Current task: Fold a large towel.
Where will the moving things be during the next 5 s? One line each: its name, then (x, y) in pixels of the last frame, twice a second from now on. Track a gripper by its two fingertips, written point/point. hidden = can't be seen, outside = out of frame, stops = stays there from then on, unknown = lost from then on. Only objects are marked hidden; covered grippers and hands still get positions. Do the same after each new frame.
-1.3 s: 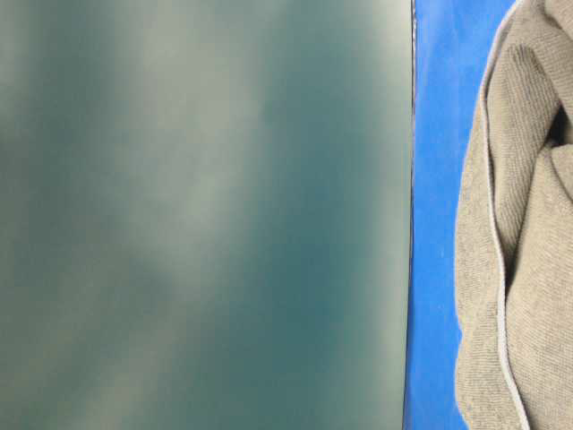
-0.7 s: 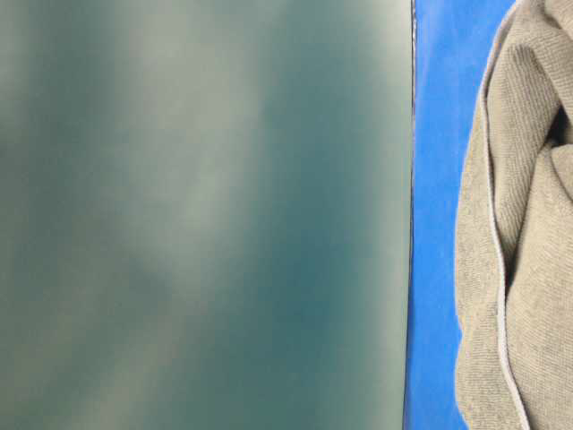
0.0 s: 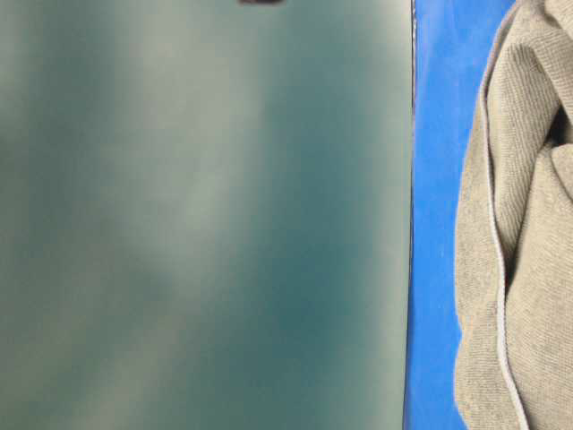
large grey-beige towel: (521, 235) (437, 229) (353, 224) (269, 231) (238, 246) (273, 224) (286, 215) (324, 215) (398, 213) (481, 215) (512, 218)

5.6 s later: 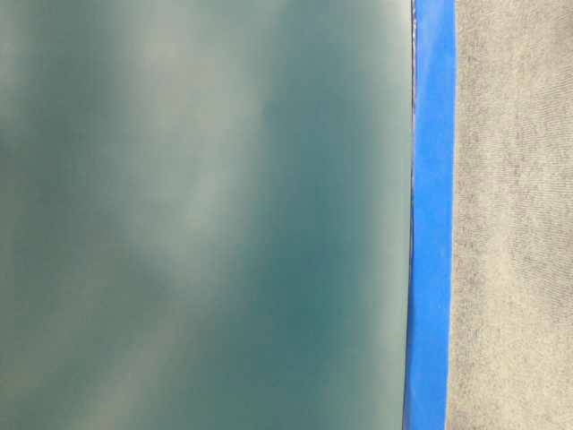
large grey-beige towel: (512, 219) (512, 219) (514, 218) (490, 216) (435, 227) (372, 242) (331, 150) (289, 56) (333, 56) (432, 115) (492, 167)
left gripper: outside (419, 418)/(449, 421) (456, 416)/(469, 421) outside outside (170, 427)/(177, 428) outside outside outside outside outside
right gripper: outside outside outside outside outside (211, 79)/(218, 74) (195, 67)/(200, 63) (178, 56)/(183, 52) (212, 101)/(217, 97) (279, 184)/(284, 179) (326, 224)/(330, 220)

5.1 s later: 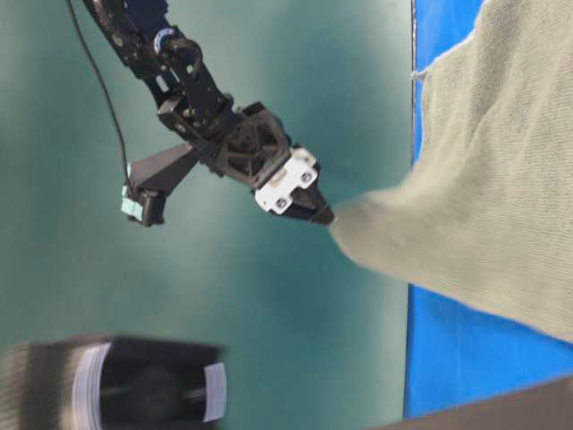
large grey-beige towel: (494, 176) (499, 174) (503, 172) (503, 172) (502, 171) (495, 168) (487, 163) (475, 156) (474, 153) (517, 166) (535, 172)
left gripper: outside outside (208, 307)/(230, 306) (352, 284)/(353, 309) (437, 281)/(445, 287) (425, 277)/(433, 282) (417, 276)/(426, 279) (431, 289)/(441, 286) (442, 298)/(453, 292) outside outside
right gripper: (329, 221)/(333, 218) (245, 107)/(250, 103) (206, 22)/(213, 18) (344, 55)/(350, 50) (420, 100)/(424, 93) (406, 97)/(410, 90) (395, 94)/(399, 88) outside outside outside outside

